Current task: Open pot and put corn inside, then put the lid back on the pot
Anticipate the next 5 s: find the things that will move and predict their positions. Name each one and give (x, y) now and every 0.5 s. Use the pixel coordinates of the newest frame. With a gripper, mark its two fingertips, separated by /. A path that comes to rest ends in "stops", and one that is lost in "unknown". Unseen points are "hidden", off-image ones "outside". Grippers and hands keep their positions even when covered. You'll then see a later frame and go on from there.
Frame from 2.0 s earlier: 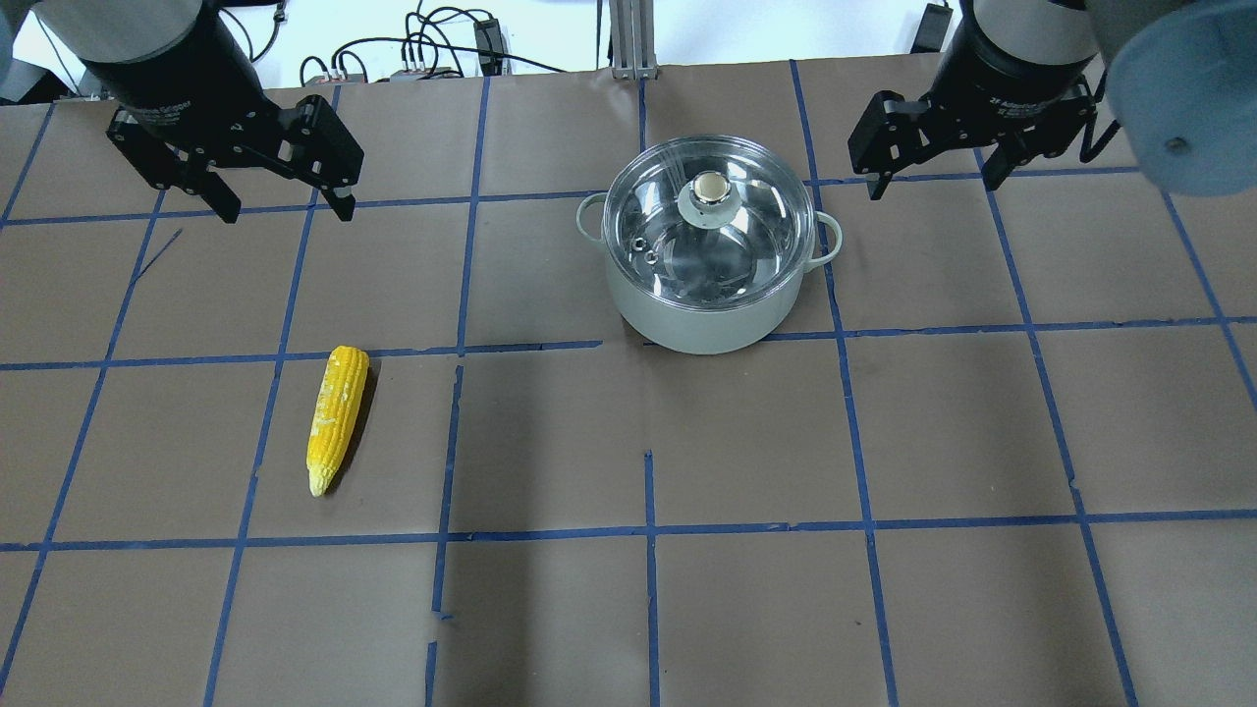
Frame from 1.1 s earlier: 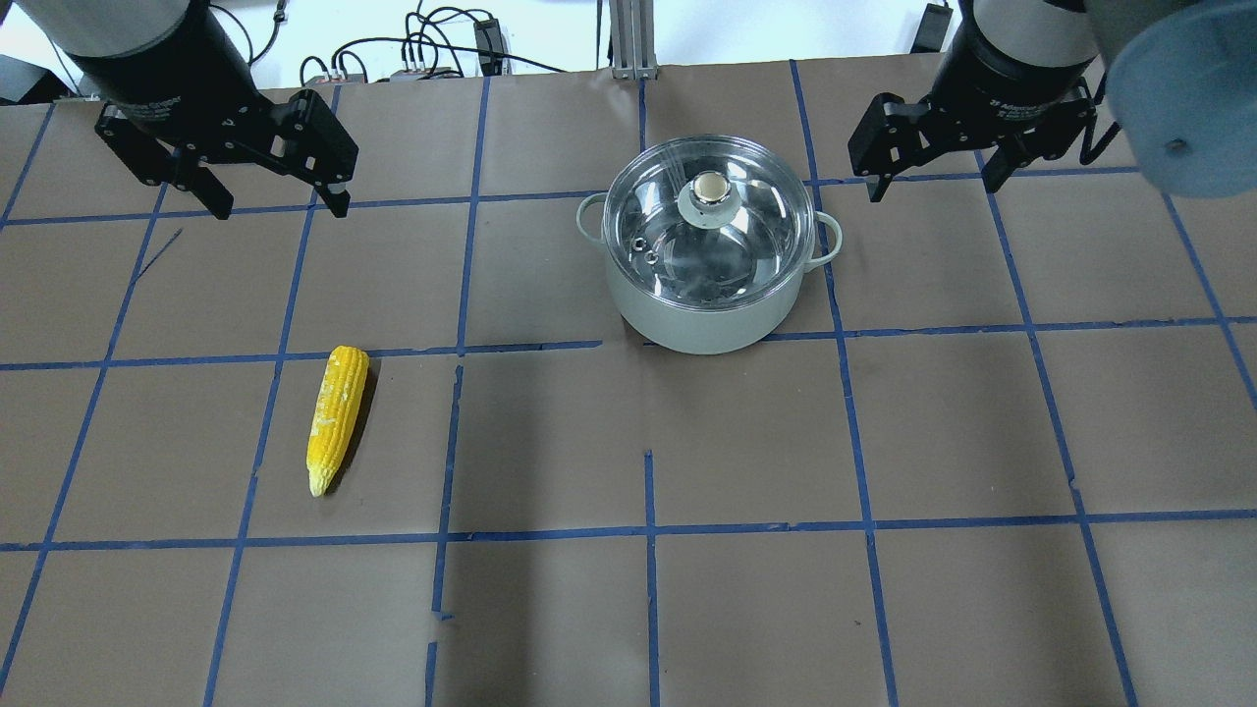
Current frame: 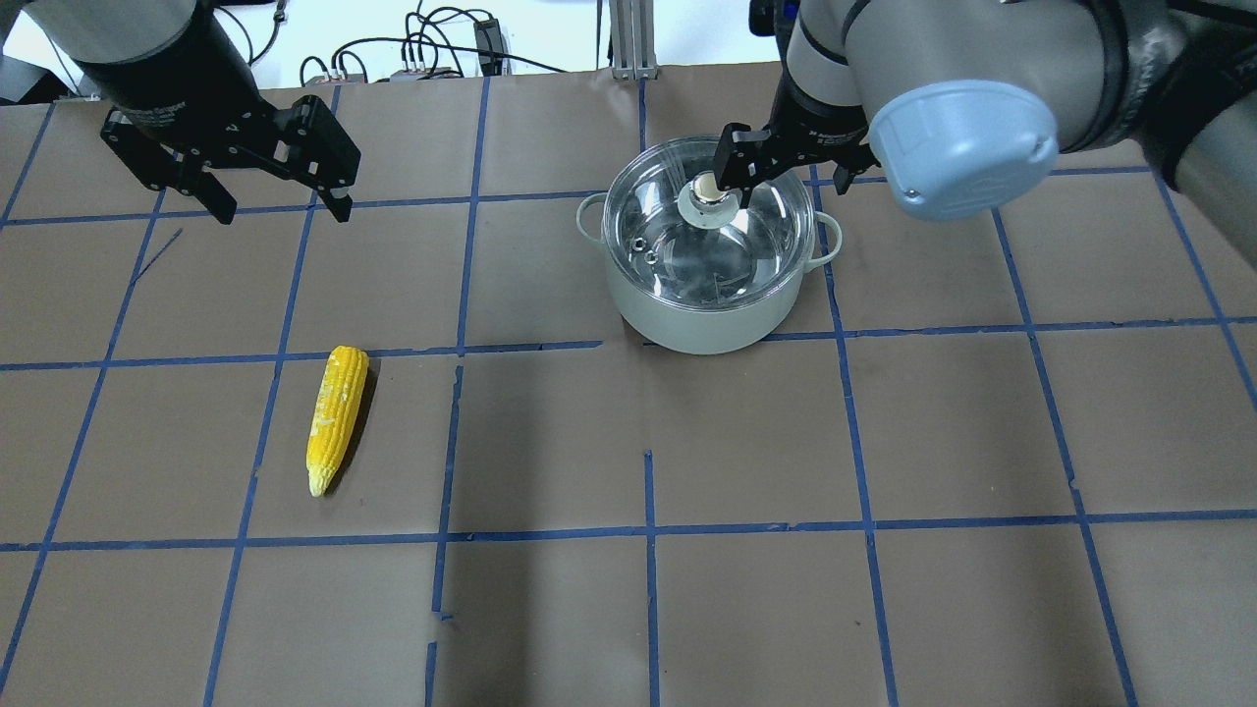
glass pot lid: (707, 220) (707, 220) (707, 220) (707, 220) (707, 220) (707, 220) (707, 220) (706, 219) (711, 216) (776, 166) (921, 86)
robot's left gripper: (234, 214)/(341, 211) (235, 216)/(342, 213) (236, 218)/(342, 216) (236, 219)/(343, 216) (237, 219)/(343, 216) (237, 219)/(344, 217) (238, 219)/(344, 217) (238, 219)/(344, 217) (237, 219)/(343, 217) (238, 220)/(345, 219) (264, 251)/(357, 252)
robot's right gripper: (739, 200)/(827, 190) (692, 215)/(772, 201) (673, 216)/(751, 201) (669, 217)/(742, 203) (666, 215)/(738, 201) (663, 208)/(734, 194) (665, 205)/(729, 193) (674, 194)/(715, 185) (683, 188)/(722, 179) (738, 138)/(780, 127) (888, 46)/(937, 37)

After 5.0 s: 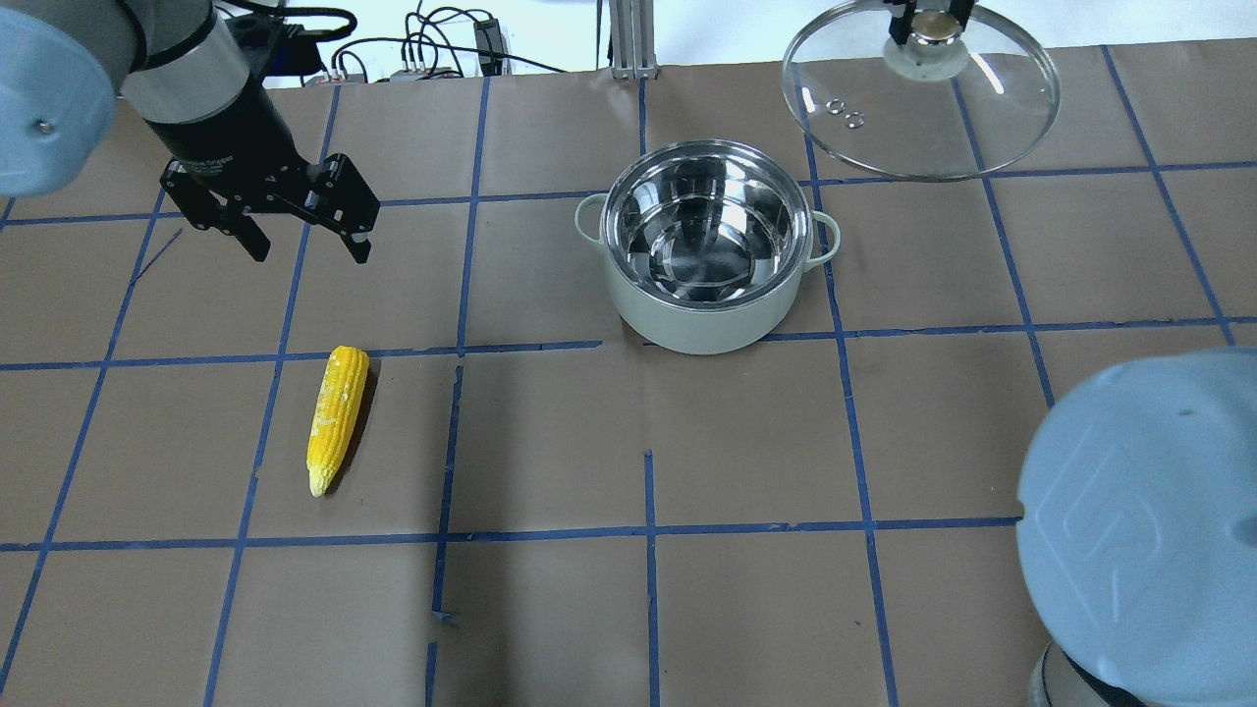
glass pot lid: (921, 86) (988, 66) (1041, 63) (1031, 63) (1028, 60) (1024, 46) (1007, 47) (991, 53) (990, 53) (990, 53) (979, 54)
yellow corn cob: (336, 418) (336, 418) (336, 418) (336, 418) (337, 405) (386, 343) (493, 270) (596, 224) (672, 202) (699, 230) (704, 240)
robot's left gripper: (264, 251)/(357, 252) (257, 321)/(334, 323) (300, 370)/(366, 374) (302, 387)/(361, 392) (319, 381)/(347, 383) (363, 312)/(393, 310) (470, 225)/(502, 219) (591, 176)/(612, 174) (653, 158)/(672, 157) (649, 177)/(698, 177) (566, 155)/(642, 156)
robot's right gripper: (888, 46)/(937, 37) (961, 17)/(1012, 12) (1014, 15)/(1065, 14) (1006, 19)/(1055, 18) (1003, 18)/(1051, 17) (1001, 2)/(1050, 0) (977, 7)/(1024, 4) (966, 11)/(1014, 7) stops

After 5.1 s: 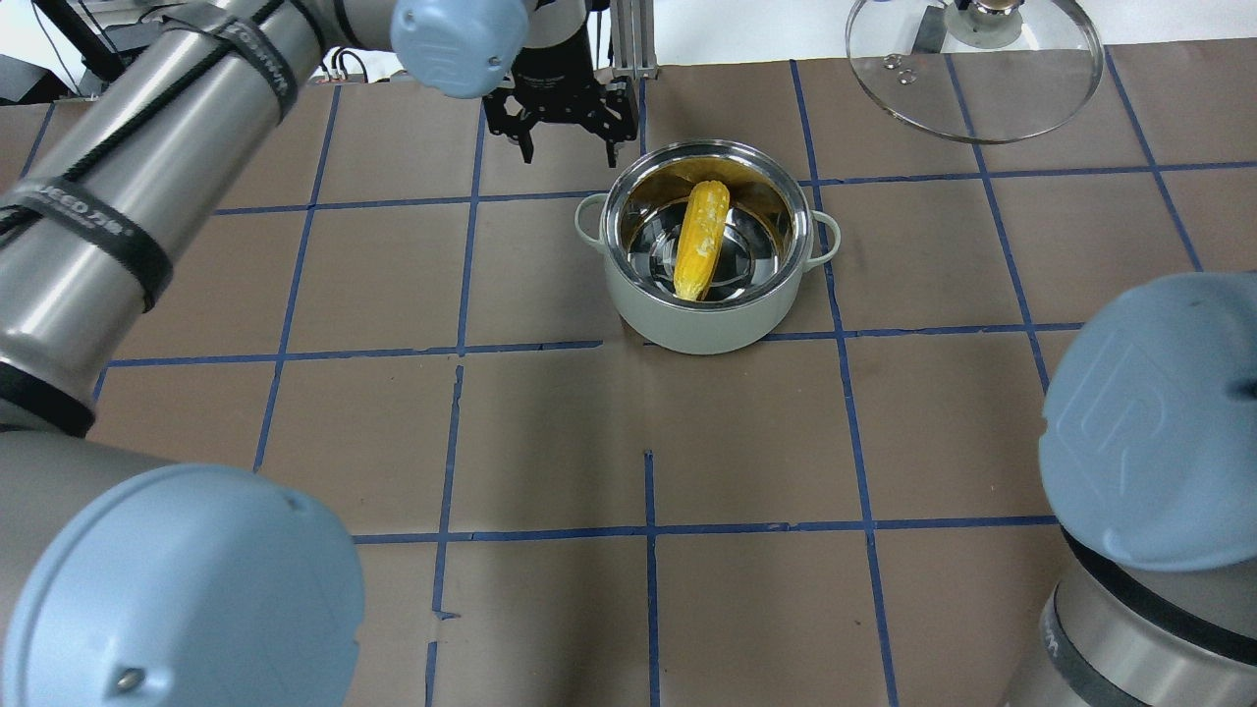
glass pot lid: (974, 55) (882, 72) (804, 98) (766, 126) (761, 153) (753, 174) (737, 187) (720, 199) (710, 207) stops
robot's left gripper: (520, 153)/(597, 156) (359, 209)/(446, 215) (290, 229)/(391, 238) (270, 215)/(373, 218) (269, 220)/(371, 221) (270, 220)/(372, 222) (264, 212)/(367, 213) (265, 211)/(368, 212) (269, 214)/(372, 215) stops
robot's right gripper: (948, 11)/(996, 7) (851, 36)/(896, 33) (772, 62)/(815, 60) (738, 90)/(781, 87) (732, 119)/(775, 115) (732, 139)/(775, 136) (704, 150)/(746, 147) (692, 163)/(734, 160) (681, 174)/(722, 171) (674, 181)/(715, 178) (674, 184)/(715, 180)

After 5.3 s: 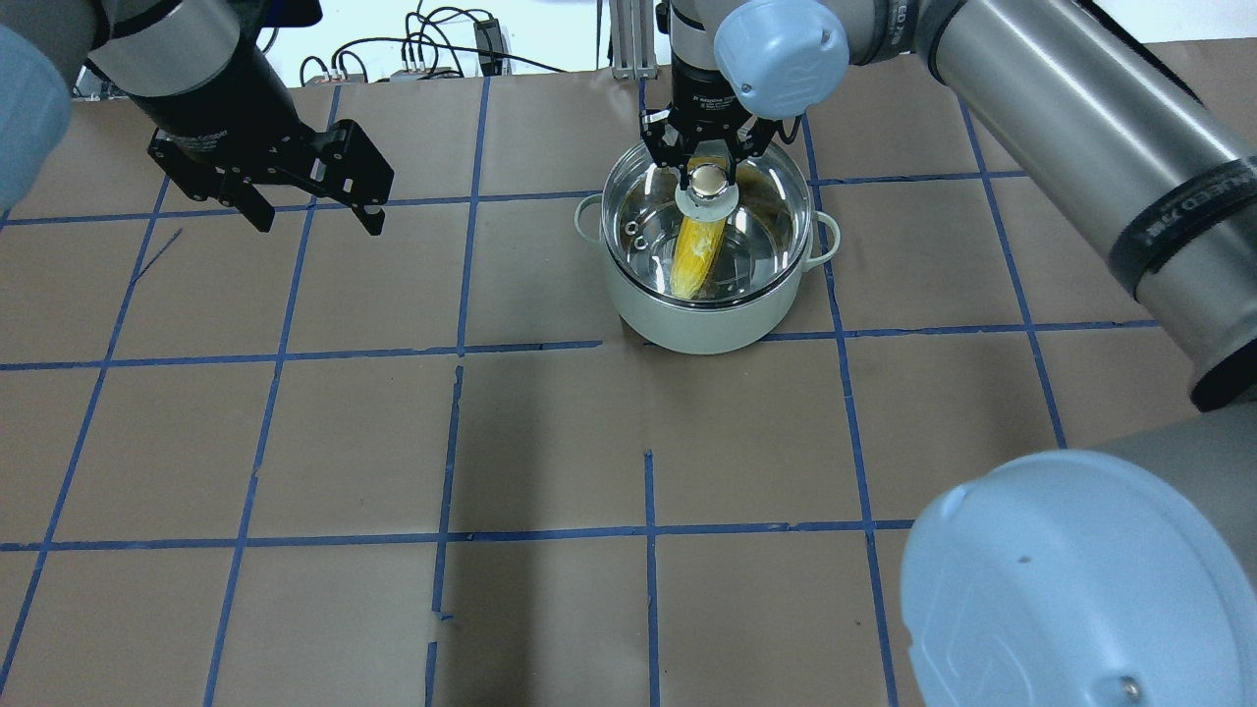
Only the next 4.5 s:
robot's right gripper: (678, 185)/(718, 181) (681, 190)/(722, 186) (679, 189)/(723, 185) (671, 174)/(736, 170) (743, 103)/(814, 97) (798, 87)/(879, 75) (815, 148)/(912, 133) (835, 201)/(936, 184) (840, 244)/(941, 228) (840, 247)/(941, 231)

